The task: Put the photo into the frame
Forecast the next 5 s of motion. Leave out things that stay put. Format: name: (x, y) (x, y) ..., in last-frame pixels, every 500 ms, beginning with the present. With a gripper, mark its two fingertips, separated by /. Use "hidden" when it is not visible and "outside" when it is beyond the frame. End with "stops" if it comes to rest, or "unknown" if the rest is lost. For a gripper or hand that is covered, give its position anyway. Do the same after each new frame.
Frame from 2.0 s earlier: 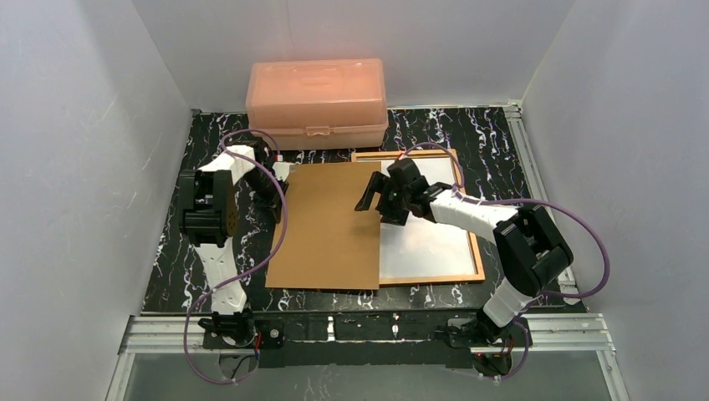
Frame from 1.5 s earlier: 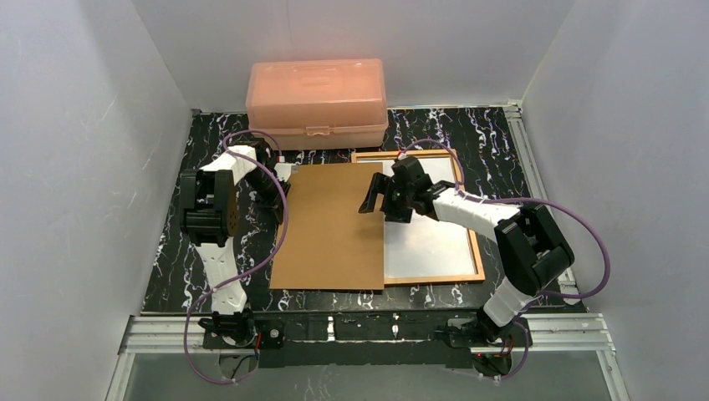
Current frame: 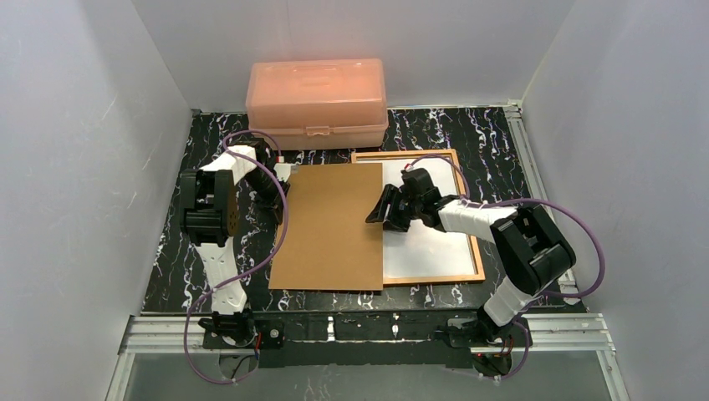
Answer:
brown backing board: (330, 225) (329, 221) (329, 214) (327, 199) (306, 177) (295, 169) (291, 164) (298, 161) (298, 154) (290, 144) (291, 144)
robot's left gripper: (282, 223)/(283, 223) (280, 223)/(282, 223) (285, 225)/(286, 225) (271, 167)/(290, 168) (241, 127)/(272, 135) (254, 142)/(280, 143) (260, 132)/(274, 129) (266, 134)/(267, 134) (271, 129)/(271, 129) (259, 110)/(259, 110) (267, 116)/(267, 116)
robot's right gripper: (366, 219)/(380, 227) (369, 223)/(377, 227) (353, 202)/(355, 203) (349, 181)/(350, 181) (304, 174)/(305, 173) (293, 174)/(294, 174) (283, 185)/(284, 185) (281, 185)/(282, 184) (256, 208)/(282, 191) (240, 233)/(265, 194) (328, 144)/(351, 125)

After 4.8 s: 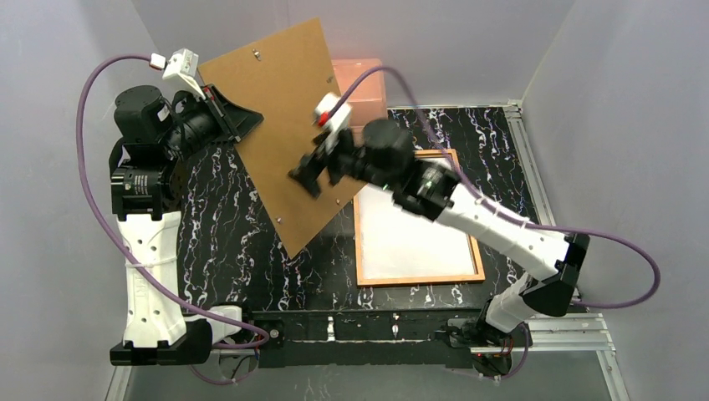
brown backing board: (285, 140) (305, 152) (323, 162) (330, 165) (377, 171) (405, 188) (414, 195) (413, 194) (414, 198) (413, 202) (406, 211)
robot's left gripper: (261, 112)/(261, 112) (277, 120)/(277, 120) (284, 123)/(284, 123) (284, 121)/(292, 119) (263, 148)/(287, 145) (269, 178)/(292, 180) (286, 190)/(307, 196) (287, 191)/(308, 198) (288, 191)/(309, 199) (287, 190)/(309, 198) (291, 196)/(312, 204)
robot's right gripper: (286, 175)/(310, 144) (376, 133)/(388, 125) (384, 147)/(379, 142) (386, 147)/(386, 147) (407, 147)/(407, 147) (437, 168)/(437, 168) (441, 165)/(441, 165) (438, 164)/(438, 164) (440, 171)/(440, 171) (439, 175)/(439, 175) (435, 187)/(435, 187)

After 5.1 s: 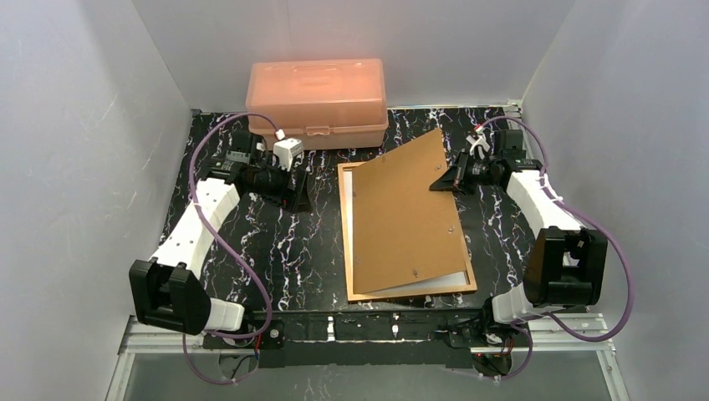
brown backing board: (403, 214) (393, 217) (386, 221) (386, 223) (387, 227) (388, 232) stops
wooden picture frame: (402, 227) (394, 230) (388, 233) stops
robot's left gripper: (294, 201)/(313, 208) (303, 217)/(315, 221) (311, 216)/(320, 219) (312, 213)/(321, 215) (312, 209)/(320, 211) (311, 208)/(320, 210) (310, 210)/(319, 213) (312, 214)/(316, 214) (312, 231)/(324, 230) (317, 236)/(324, 236) (317, 243)/(324, 242)
robot's right gripper: (430, 188)/(430, 188) (418, 189)/(418, 189) (407, 190)/(407, 190) (402, 192)/(417, 196) (401, 200)/(427, 200) (403, 202)/(431, 200) (399, 201)/(426, 199) (364, 203)/(381, 204) (348, 254)/(361, 250) (402, 205)/(429, 208) (428, 231)/(455, 242)

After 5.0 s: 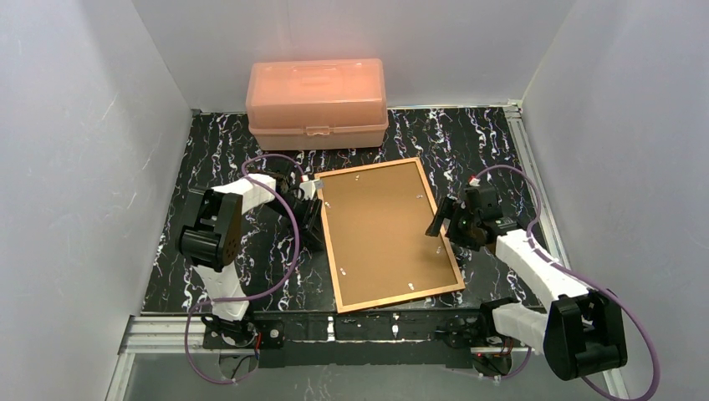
brown backing board: (387, 233) (387, 233) (385, 233) (381, 234) (376, 232) (373, 228) stops
wooden picture frame: (387, 233) (387, 233) (385, 233) (381, 234) (376, 232) (373, 228) stops
robot's left gripper: (317, 243)/(324, 242) (320, 242)/(325, 241) (321, 240)/(324, 240) (318, 248)/(324, 248) (319, 247)/(322, 247) (311, 228)/(315, 227) (307, 239)/(311, 237) (311, 245)/(315, 244) stops
robot's right gripper: (427, 232)/(454, 243) (424, 244)/(449, 256) (434, 228)/(461, 241) (429, 253)/(454, 269) (420, 253)/(443, 270) (412, 237)/(436, 252) (389, 234)/(416, 239) (332, 247)/(355, 243) (317, 264)/(337, 257) (313, 268)/(331, 259) (311, 267)/(328, 259)

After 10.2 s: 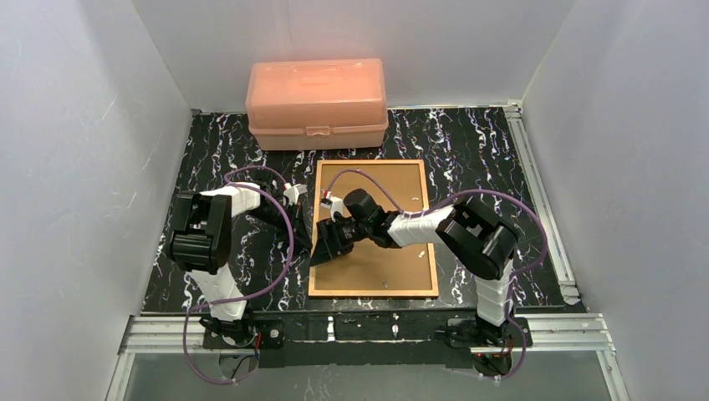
robot's left gripper: (313, 247)/(313, 247) (313, 247)/(313, 247) (313, 247)/(313, 247) (313, 248)/(313, 248) (310, 228)/(313, 227) (315, 203)/(318, 202) stops
robot's right gripper: (310, 263)/(322, 258) (307, 263)/(320, 258) (306, 262)/(319, 257) (305, 262)/(318, 256) (310, 229)/(325, 223) (317, 192)/(335, 188) (313, 185)/(331, 182) (310, 188)/(327, 184) (306, 190)/(322, 187) stops

